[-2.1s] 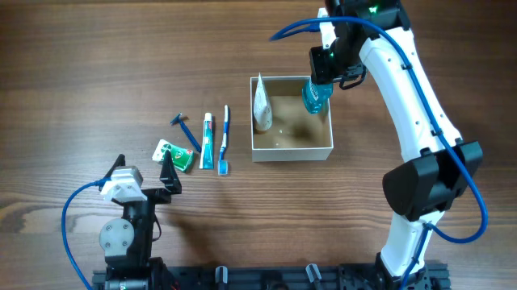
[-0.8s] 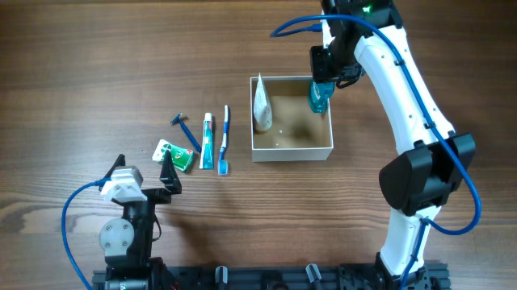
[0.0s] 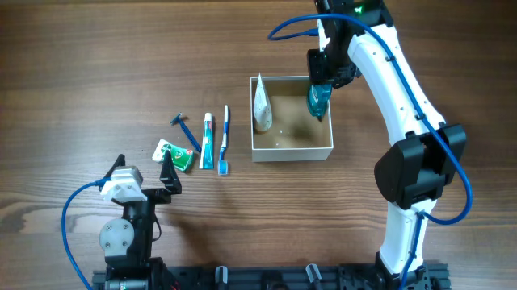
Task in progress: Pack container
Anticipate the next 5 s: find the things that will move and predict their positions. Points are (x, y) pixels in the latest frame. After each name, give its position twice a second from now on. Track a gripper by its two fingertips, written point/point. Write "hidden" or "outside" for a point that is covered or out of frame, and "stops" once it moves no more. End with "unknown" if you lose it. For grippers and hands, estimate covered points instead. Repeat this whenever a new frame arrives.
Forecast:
robot's right gripper: (317, 82)/(330, 81) (316, 79)/(329, 78) (316, 79)/(329, 78) (316, 79)/(329, 78) (315, 77)/(328, 76) (314, 79)/(328, 78) (309, 79)/(332, 78) (312, 68)/(338, 68) (424, 0)/(469, 19) (503, 37)/outside (507, 47)/outside

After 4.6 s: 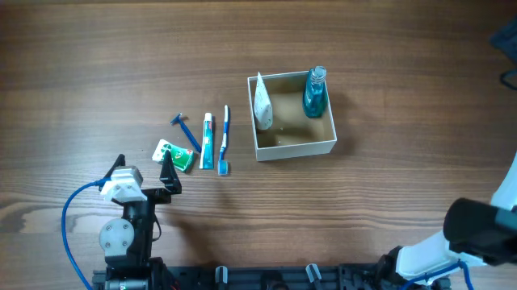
robot's left gripper: (124, 155)/(166, 151) (124, 155)/(166, 151) (124, 155)/(166, 151) (109, 145)/(156, 142) (66, 124)/(126, 122) (92, 57)/(144, 59) (113, 61)/(150, 40) (133, 151)/(150, 105) (139, 149)/(152, 104) (155, 158)/(171, 123) (161, 162)/(179, 131)
robot's right gripper: (514, 40)/outside (502, 45)/outside (500, 40)/outside stops

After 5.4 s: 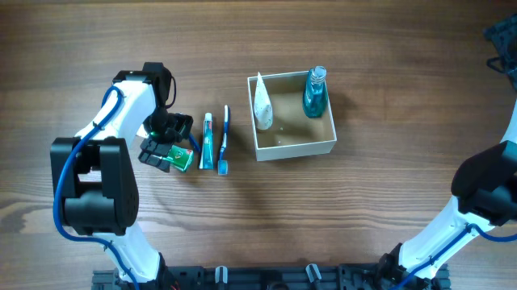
green soap pack: (173, 155) (173, 155) (173, 155) (173, 155) (173, 155) (174, 153) (172, 151) (159, 149) (143, 95) (203, 74) (262, 53)
robot's left gripper: (167, 171)/(185, 141) (168, 178)/(188, 149) (166, 171)/(185, 142) (165, 169)/(184, 139) (166, 170)/(184, 140) (166, 170)/(184, 139) (174, 159)/(179, 150) (156, 162)/(160, 151) (136, 94)/(142, 81) (203, 29)/(214, 18) (255, 33)/(268, 24)

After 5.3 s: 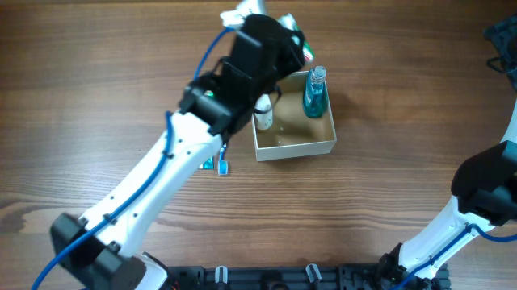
green soap pack: (294, 41) (306, 76) (311, 95) hidden (305, 131) hidden hidden hidden hidden hidden hidden
robot's left gripper: (285, 45)/(299, 38) (301, 70)/(317, 65) (304, 96)/(320, 93) (296, 112)/(312, 109) (298, 119)/(313, 117) (296, 101)/(313, 99) (280, 79)/(297, 75) (241, 43)/(257, 36) (210, 35)/(226, 26) (194, 46)/(209, 37) (159, 48)/(173, 38)

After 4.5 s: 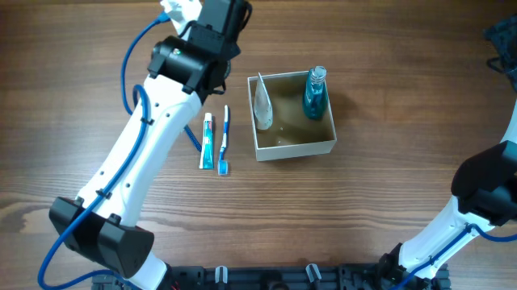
white lotion tube: (263, 105) (263, 105) (263, 105) (263, 105) (263, 105) (263, 105) (263, 105) (263, 105) (271, 106) (285, 108) (299, 111)
robot's left gripper: (194, 46)/(209, 37) (159, 48)/(173, 38) (167, 57)/(181, 47) (169, 58)/(183, 49) (169, 57)/(183, 48) (165, 52)/(179, 42) stops
robot's right gripper: (500, 39)/outside (500, 39)/outside (507, 15)/outside outside (311, 37)/(352, 28) (272, 91)/(310, 72) (256, 114)/(285, 95) (257, 103)/(276, 89) (267, 95)/(267, 95) (267, 91)/(267, 91) (304, 81)/(305, 80)

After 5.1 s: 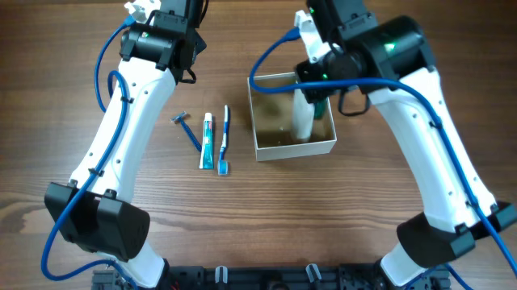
green soap pack: (183, 56) (190, 59) (196, 62) (245, 69) (277, 87) (282, 102) (281, 109) (280, 115) (278, 121) stops
white lotion tube: (302, 111) (316, 118) (331, 126) stops
robot's left gripper: (165, 52)/(179, 42) (165, 52)/(179, 42) (183, 55)/(196, 46) (267, 60)/(283, 60) (272, 79)/(288, 79) (276, 98)/(291, 98) (276, 107)/(290, 107) (270, 108)/(297, 107) (271, 104)/(303, 103) (268, 55)/(298, 49) (234, 39)/(269, 31)
robot's right gripper: (312, 83)/(312, 83) (327, 83)/(328, 83) (316, 49)/(329, 46) (374, 19)/(414, 29) outside/(473, 13) outside/(513, 13) outside/(506, 23) outside/(508, 18) outside/(509, 16) outside/(508, 16) (438, 4)/(482, 18)

